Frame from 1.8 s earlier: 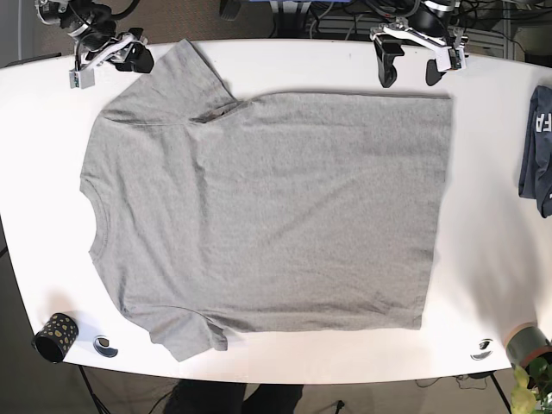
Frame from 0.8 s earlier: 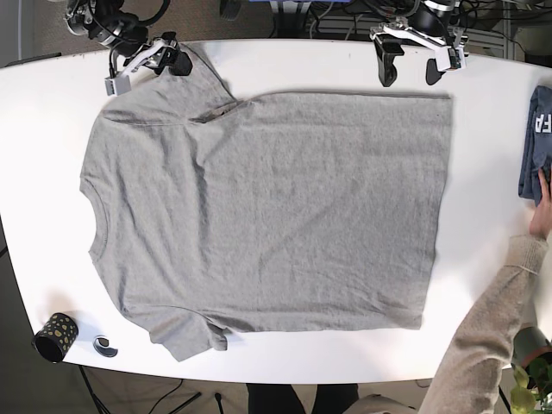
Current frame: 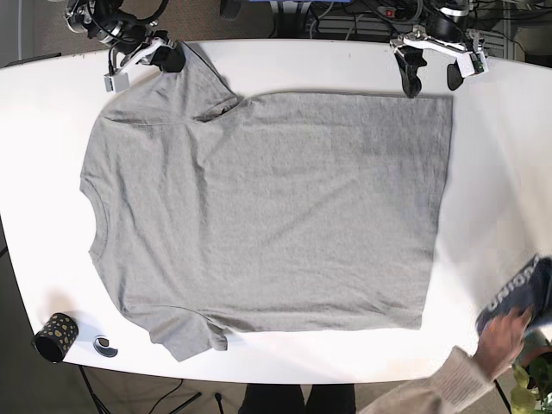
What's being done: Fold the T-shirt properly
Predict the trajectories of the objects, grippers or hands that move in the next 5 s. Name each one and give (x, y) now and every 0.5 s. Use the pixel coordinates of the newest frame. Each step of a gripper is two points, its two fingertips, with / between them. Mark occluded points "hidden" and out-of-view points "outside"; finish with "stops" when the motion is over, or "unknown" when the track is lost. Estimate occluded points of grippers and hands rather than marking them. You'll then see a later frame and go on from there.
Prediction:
grey T-shirt: (258, 208) (258, 208) (258, 208) (258, 208) (260, 206) (268, 193) (276, 179) (274, 197) (277, 215) (278, 219) (278, 223)
robot's left gripper: (453, 84)/(413, 89) (457, 84)/(430, 99) (455, 103)/(429, 118) (437, 106)/(437, 106) (439, 107)/(439, 107) (460, 79)/(459, 79) (462, 103)/(461, 103) (450, 172)/(450, 172) (463, 199)/(462, 199) (464, 223)/(464, 223) (478, 228)/(453, 233)
robot's right gripper: (175, 68)/(175, 68) (173, 70)/(173, 70) (170, 71)/(169, 71) (169, 72)/(169, 72) (163, 83)/(163, 83) (164, 46)/(164, 46) (155, 79)/(154, 79) (158, 136)/(158, 136) (155, 190)/(154, 191) (155, 204)/(155, 204) (166, 228)/(140, 230)

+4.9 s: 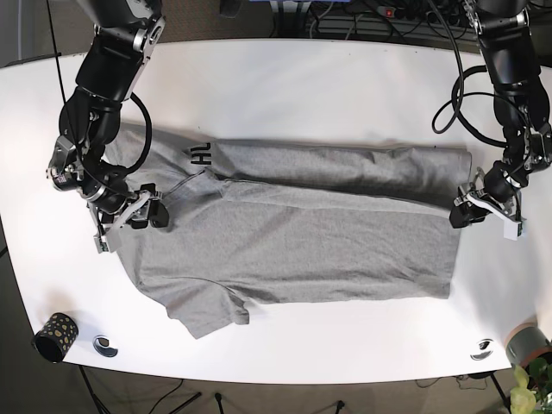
grey T-shirt: (278, 223) (278, 223) (278, 223) (278, 223) (279, 220) (284, 214) (292, 186) (300, 156) (303, 148) stops
robot's left gripper: (471, 225)/(460, 228) (486, 216)/(448, 214) (480, 180)/(440, 171) (483, 169)/(444, 160) (479, 177)/(450, 172) (452, 176)/(451, 176) (472, 136)/(471, 136) (490, 109)/(488, 108) (507, 120)/(480, 111) (509, 158)/(477, 148) (508, 170)/(475, 162)
robot's right gripper: (161, 223)/(147, 224) (142, 202)/(103, 209) (123, 156)/(86, 159) (130, 150)/(96, 150) (136, 150)/(124, 150) (131, 149)/(129, 150) (127, 121)/(125, 122) (135, 83)/(133, 84) (135, 87)/(112, 93) (137, 118)/(114, 123) (145, 183)/(124, 187)

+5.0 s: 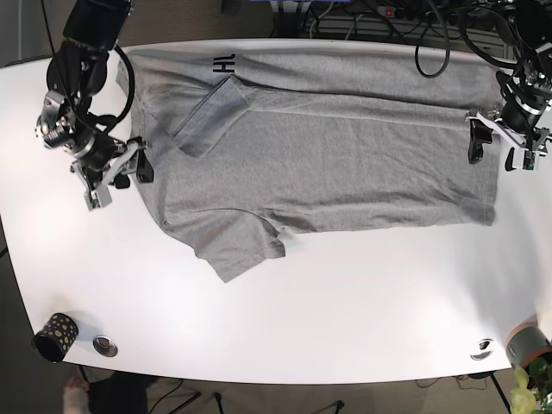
grey T-shirt: (303, 148) (303, 148) (303, 148) (303, 148) (303, 148) (303, 148) (305, 148) (309, 144) (309, 127) (303, 112) (295, 99)
robot's left gripper: (508, 170)/(475, 162) (509, 172)/(476, 168) (510, 173)/(477, 168) (516, 202)/(480, 202) (508, 211)/(476, 216) (483, 219)/(464, 220) (484, 212)/(483, 212) (493, 210)/(492, 209) (509, 193)/(507, 193) (507, 147)/(505, 147) (508, 122)/(482, 115)
robot's right gripper: (145, 183)/(124, 187) (160, 232)/(141, 236) (181, 224)/(162, 227) (180, 223)/(179, 224) (180, 223)/(179, 223) (180, 223)/(179, 224) (178, 223)/(177, 223) (166, 223)/(165, 223) (152, 189)/(151, 189) (148, 144)/(147, 145) (148, 111)/(142, 113)

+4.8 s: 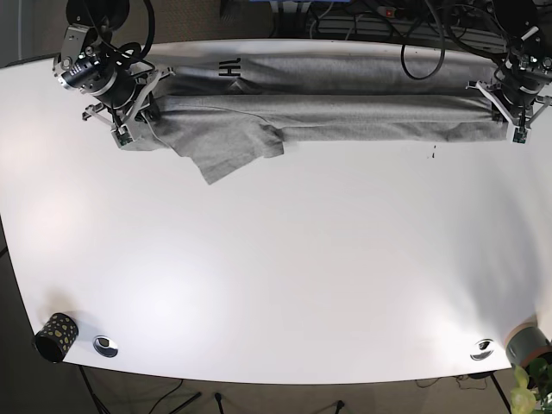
grey T-shirt: (299, 103) (293, 97) (294, 97) (294, 118) (293, 160) (298, 161) (301, 161) (305, 160) stops
robot's left gripper: (503, 122)/(501, 122) (508, 135)/(477, 126) (473, 117)/(443, 104) (476, 125)/(447, 114) (473, 172)/(445, 162) (472, 173)/(444, 164) (482, 174)/(453, 166) (487, 176)/(457, 168) (479, 165)/(450, 159) stops
robot's right gripper: (150, 120)/(149, 120) (176, 117)/(143, 128) (190, 105)/(167, 115) (178, 117)/(156, 123) (169, 171)/(147, 175) (165, 221)/(143, 224) (201, 218)/(181, 223) (230, 218)/(210, 224) (234, 216)/(232, 217) (219, 215)/(217, 216) (182, 180)/(181, 181)

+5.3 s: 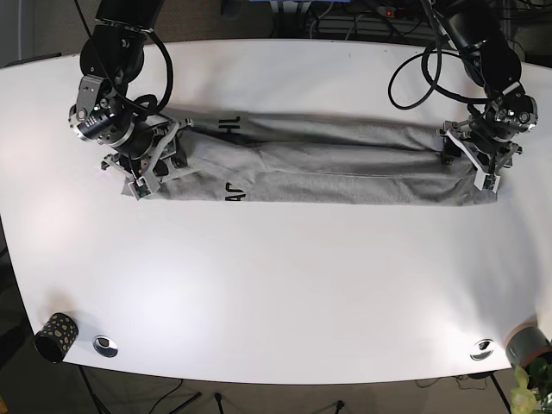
grey T-shirt: (306, 159) (306, 159) (308, 162) (308, 163) (308, 163) (308, 163) (301, 163) (280, 164) (268, 163) stops
robot's left gripper: (476, 168)/(448, 161) (477, 168)/(448, 162) (508, 170)/(477, 168) (511, 152)/(476, 156) (507, 164)/(476, 172) (484, 169)/(481, 169) (471, 185)/(467, 184) (384, 185)/(380, 182) (339, 184)/(335, 181) (324, 192)/(301, 173) (346, 208)/(315, 184)
robot's right gripper: (178, 166)/(163, 172) (207, 153)/(174, 168) (227, 136)/(196, 150) (228, 136)/(197, 151) (228, 136)/(197, 150) (228, 136)/(197, 150) (228, 136)/(197, 150) (229, 137)/(198, 152) (228, 138)/(197, 152) (228, 138)/(197, 152) (222, 150)/(191, 164)

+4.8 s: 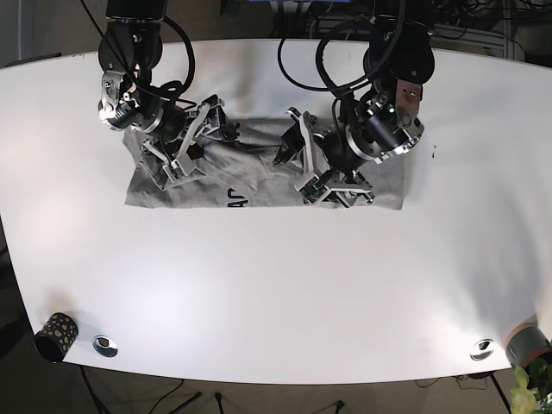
grey T-shirt: (266, 164) (266, 164) (266, 164) (266, 164) (266, 163) (246, 167) (246, 170) (261, 166) (265, 166) stops
robot's left gripper: (307, 197)/(279, 168) (399, 204)/(365, 188) (427, 186)/(398, 176) (414, 171)/(391, 164) (410, 172)/(387, 163) (382, 166)/(360, 154) (336, 169)/(316, 155) (328, 165)/(308, 151) (328, 165)/(308, 151) (328, 165)/(308, 151) (360, 184)/(337, 170)
robot's right gripper: (228, 140)/(197, 155) (183, 187)/(153, 193) (123, 188)/(100, 181) (158, 174)/(136, 169) (175, 171)/(158, 169) (143, 180)/(140, 180) (185, 186)/(182, 188) (251, 179)/(247, 181) (270, 184)/(266, 186) (305, 163)/(269, 191) (266, 139)/(235, 163)

